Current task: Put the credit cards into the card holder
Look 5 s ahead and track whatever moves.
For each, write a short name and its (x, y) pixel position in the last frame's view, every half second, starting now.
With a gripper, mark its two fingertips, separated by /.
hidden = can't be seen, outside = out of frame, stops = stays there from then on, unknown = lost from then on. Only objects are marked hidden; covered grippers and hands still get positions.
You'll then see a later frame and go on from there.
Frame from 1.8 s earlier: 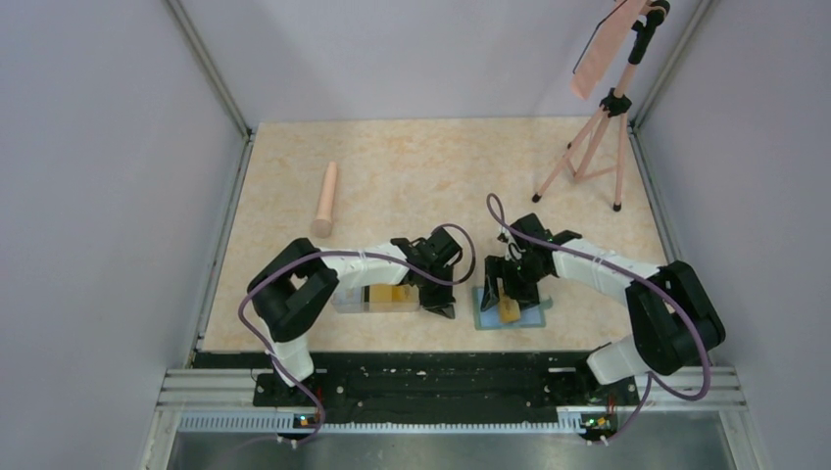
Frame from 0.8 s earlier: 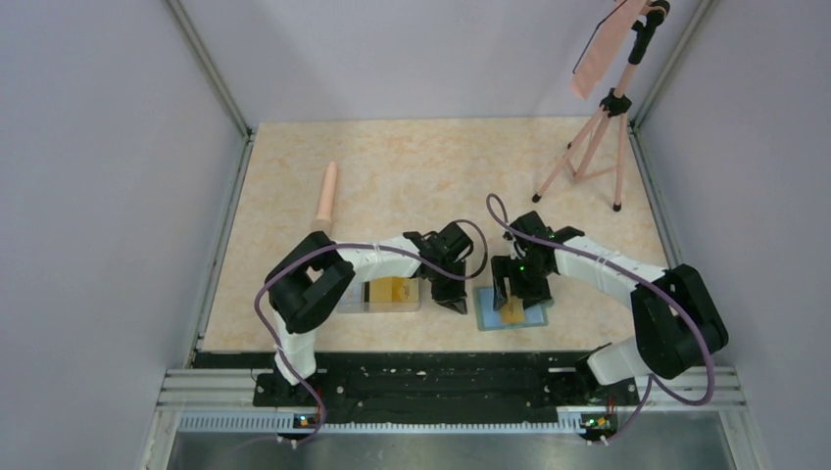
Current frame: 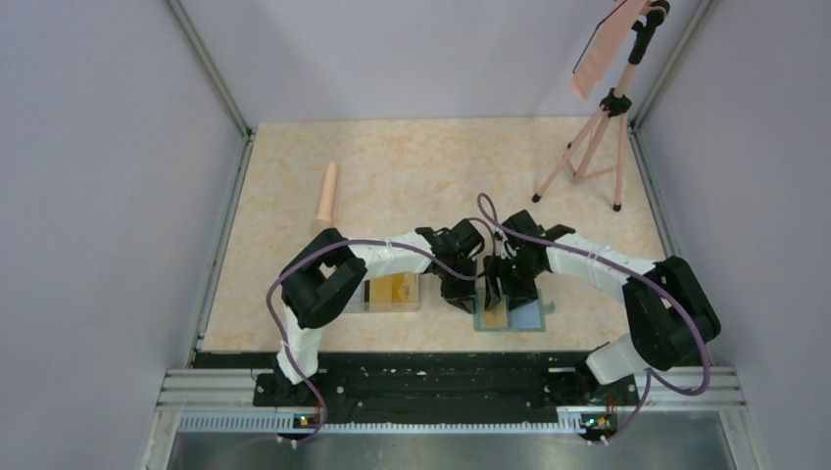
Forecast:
clear plastic card box: (377, 288) (377, 288) (377, 288) (379, 288) (392, 287) (409, 285) (425, 283) (436, 282) stops
silver credit card: (351, 290) (351, 290) (351, 290) (353, 290) (366, 290) (382, 288) (398, 287) (409, 286) stops
robot's left gripper: (472, 311)/(474, 311) (449, 270)/(458, 269) (341, 270)/(356, 261) (327, 290)/(341, 285) (350, 295)/(350, 295) (390, 293)/(390, 293) (392, 296)/(399, 293) stops
robot's right gripper: (487, 308)/(508, 307) (470, 269)/(497, 267) (433, 270)/(458, 264) (431, 268)/(456, 262) (431, 268)/(456, 263) (430, 268)/(448, 265) (425, 279)/(436, 278) (420, 295)/(428, 294) (417, 298)/(426, 296) (410, 298)/(425, 294) (419, 295)/(420, 294)

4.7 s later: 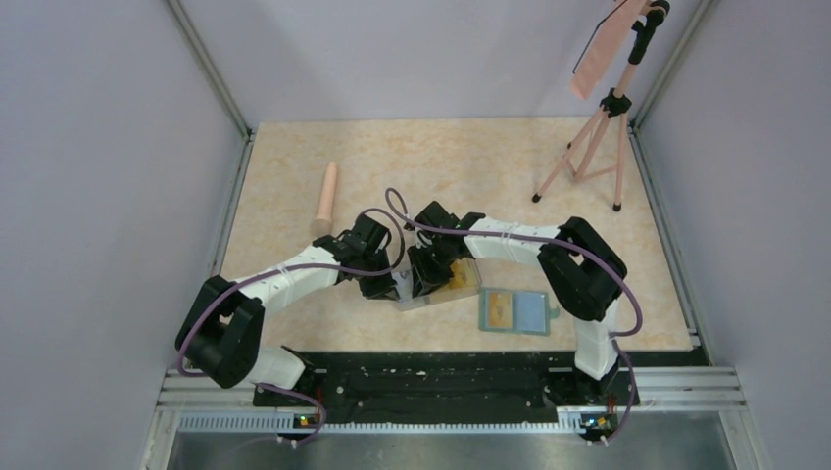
silver credit card: (409, 286) (408, 283) (408, 280) (408, 283) (408, 281) (410, 278) (414, 273) (417, 267) (418, 266) (414, 275) (411, 281)
robot's left gripper: (397, 297)/(397, 297) (397, 297)/(397, 297) (397, 297)/(397, 297) (397, 297)/(397, 297) (397, 297)/(397, 297) (396, 297)/(397, 297) (393, 297)/(394, 297) (396, 272)/(406, 269) (393, 272)/(403, 268) (393, 282)/(403, 278) (392, 286)/(402, 282)
robot's right gripper: (416, 297)/(420, 296) (420, 292)/(421, 291) (422, 288)/(424, 288) (421, 294)/(425, 293) (423, 294)/(423, 294) (423, 288)/(424, 288) (423, 282)/(424, 282) (427, 270)/(427, 270) (430, 281)/(431, 281) (425, 290)/(425, 290) (422, 295)/(433, 294)

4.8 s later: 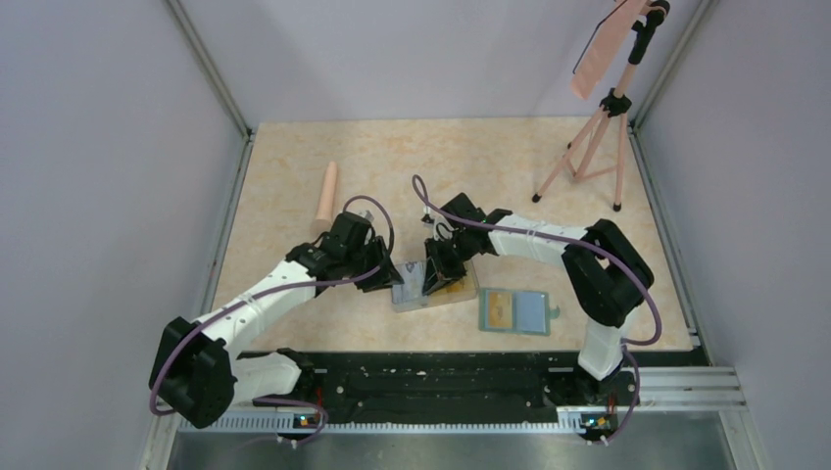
silver credit card: (412, 280) (411, 281) (410, 282) (410, 282) (412, 281) (416, 278) (421, 276) (424, 263) (437, 246) stops
robot's left gripper: (392, 284)/(402, 280) (392, 287)/(402, 283) (394, 284)/(403, 281) (400, 286)/(408, 284) (402, 286)/(411, 285) (407, 287)/(409, 287) (406, 288)/(408, 288) (403, 270)/(414, 269) (420, 269)/(433, 264) (415, 258)/(426, 252) (430, 249)/(439, 243)
robot's right gripper: (423, 293)/(425, 293) (424, 293)/(436, 292) (419, 283)/(433, 281) (421, 284)/(435, 283) (418, 285)/(430, 286) (426, 287)/(426, 287) (431, 282)/(432, 282) (437, 262)/(437, 262) (446, 244)/(446, 244) (452, 245)/(453, 245) (453, 246)/(453, 246)

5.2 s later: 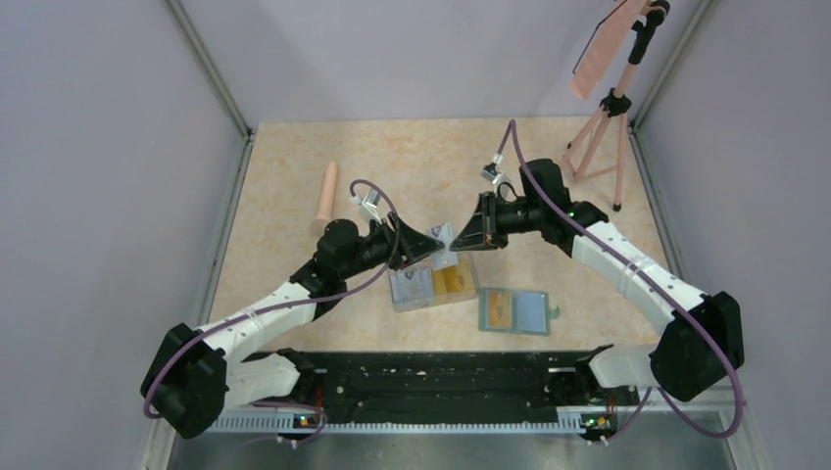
gold credit card: (500, 309) (500, 309) (500, 309) (500, 309) (500, 309) (500, 309) (500, 309) (500, 309) (500, 309) (500, 309) (483, 308)
clear plastic card box: (434, 283) (434, 283) (434, 283) (427, 283) (421, 282) (403, 280) (389, 279) (383, 279) stops
silver credit card: (443, 245) (440, 250) (432, 258) (422, 264) (412, 269) (404, 272) (417, 277) (435, 285) (458, 297) (473, 306) (467, 301)
robot's left gripper: (435, 248)/(442, 243) (439, 244)/(439, 244) (430, 255)/(430, 255) (409, 268)/(409, 268) (406, 268)/(406, 268) (404, 268)/(404, 268) (401, 266)/(401, 266) (434, 279)/(434, 279) (464, 299)/(464, 299) stops
robot's right gripper: (451, 246)/(451, 246) (453, 249)/(453, 249) (467, 253)/(482, 257) (476, 273)/(495, 276) (455, 287)/(475, 288) (426, 286)/(446, 287) (406, 280)/(427, 279) (501, 256)/(523, 264) (542, 281)/(568, 296) (534, 294)/(559, 311) (509, 300)/(532, 316)

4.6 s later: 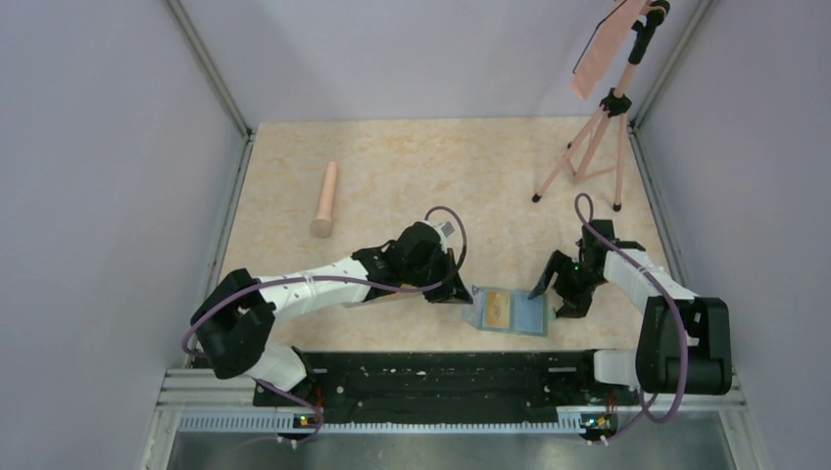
gold credit card: (497, 309) (478, 307) (459, 305) (447, 304) stops
green and blue card holder: (513, 312) (493, 308) (473, 305) (461, 302) stops
silver credit card: (474, 305) (464, 300) (455, 295) (445, 293) (443, 295) (453, 300) (454, 300) stops
robot's left gripper: (472, 300)/(472, 300) (464, 300)/(464, 300) (457, 294)/(457, 294) (440, 288)/(440, 288) (438, 293)/(438, 293) (454, 298)/(454, 298) (455, 295)/(455, 295) (456, 295)/(456, 295) (457, 295)/(457, 295) (463, 297)/(463, 297) (457, 297)/(457, 297)
robot's right gripper: (531, 297)/(555, 314) (500, 301)/(522, 317) (486, 291)/(507, 305) (482, 283)/(504, 294) (492, 287)/(516, 297) (490, 292)/(513, 303) (489, 293)/(512, 304) (489, 293)/(511, 304) (489, 294)/(511, 305) (488, 295)/(509, 306) (488, 302)/(504, 311)

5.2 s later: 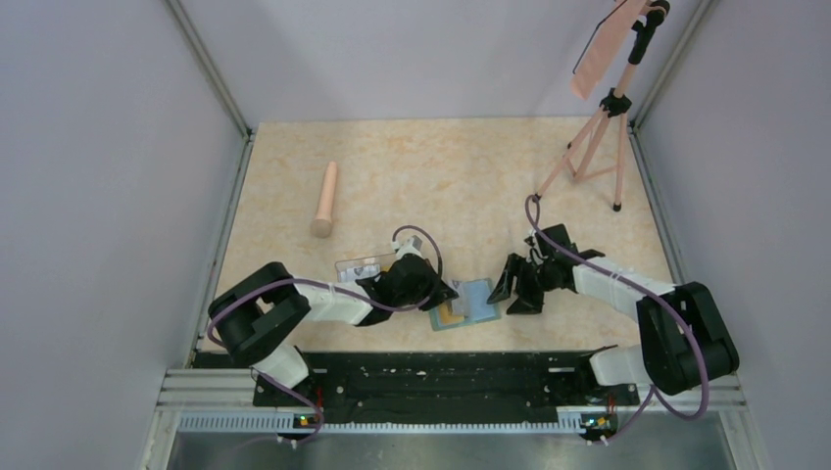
silver credit card: (457, 299) (465, 299) (466, 300) (469, 301) (472, 302) stops
robot's left gripper: (456, 294)/(456, 294) (464, 295)/(464, 295) (464, 297)/(464, 297) (465, 298)/(465, 298) (471, 298)/(471, 298) (478, 298)/(478, 298) (475, 300)/(475, 300) (469, 302)/(469, 302) (478, 301)/(478, 301) (482, 302)/(482, 302) (475, 304)/(482, 303)
robot's right gripper: (490, 301)/(507, 311) (505, 295)/(515, 298) (512, 295)/(513, 295) (514, 305)/(515, 306) (514, 310)/(515, 310) (514, 311)/(515, 311) (515, 309)/(515, 310) (515, 307)/(515, 307) (514, 307)/(515, 307) (513, 306)/(514, 306) (512, 301)/(512, 301)

